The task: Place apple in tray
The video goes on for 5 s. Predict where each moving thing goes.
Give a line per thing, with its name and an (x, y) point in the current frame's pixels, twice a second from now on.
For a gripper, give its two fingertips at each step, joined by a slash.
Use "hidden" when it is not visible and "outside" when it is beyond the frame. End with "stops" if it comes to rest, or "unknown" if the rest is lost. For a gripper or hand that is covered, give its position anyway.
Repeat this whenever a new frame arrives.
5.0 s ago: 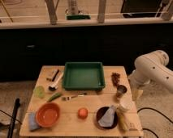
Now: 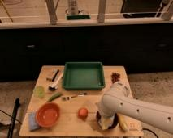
robot's right gripper: (104, 128)/(97, 106) (99, 128)/(93, 106) (97, 127)/(90, 105) (93, 126)/(87, 105) (90, 125)/(84, 105) (90, 125)/(84, 105) (89, 126)/(83, 105) (89, 126)/(83, 106) (89, 127)/(83, 107) (87, 126)/(81, 106) (85, 122)/(81, 107)

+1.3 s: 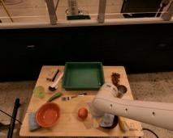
red apple: (83, 113) (83, 113) (83, 113) (83, 113) (83, 113) (83, 113) (83, 113) (83, 113) (83, 111) (83, 108) (83, 105)
robot's right gripper: (95, 127)/(88, 105) (91, 126)/(86, 105) (90, 125)/(84, 105) (90, 126)/(83, 105) (89, 126)/(83, 106) (89, 127)/(83, 107) (88, 126)/(81, 106) (86, 124)/(81, 105) (84, 118)/(82, 111) (83, 113)/(83, 112) (83, 110)/(82, 109)

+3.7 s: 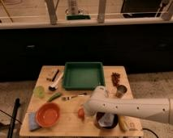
red apple: (83, 113) (83, 110) (83, 107) (83, 104) (83, 101) (83, 98) (83, 95) (83, 92) (83, 89) (83, 86) (83, 82)
robot's right gripper: (85, 122)/(81, 107) (83, 115)/(82, 113) (83, 112)/(82, 111) (83, 109)/(82, 108) (82, 105)/(81, 103) (81, 100)/(81, 99) (82, 96)/(81, 94) (83, 92)/(82, 91) (83, 89)/(83, 87) (83, 85)/(82, 84) (82, 82)/(82, 81)

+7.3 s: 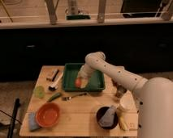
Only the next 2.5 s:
red apple: (79, 83) (79, 83) (79, 82) (81, 80) (83, 78) (85, 78)
robot's right gripper: (79, 83)/(79, 81) (79, 84)/(78, 81) (79, 81)/(79, 80) (81, 80)/(81, 79) (84, 78)/(84, 77) (85, 77)/(85, 76)

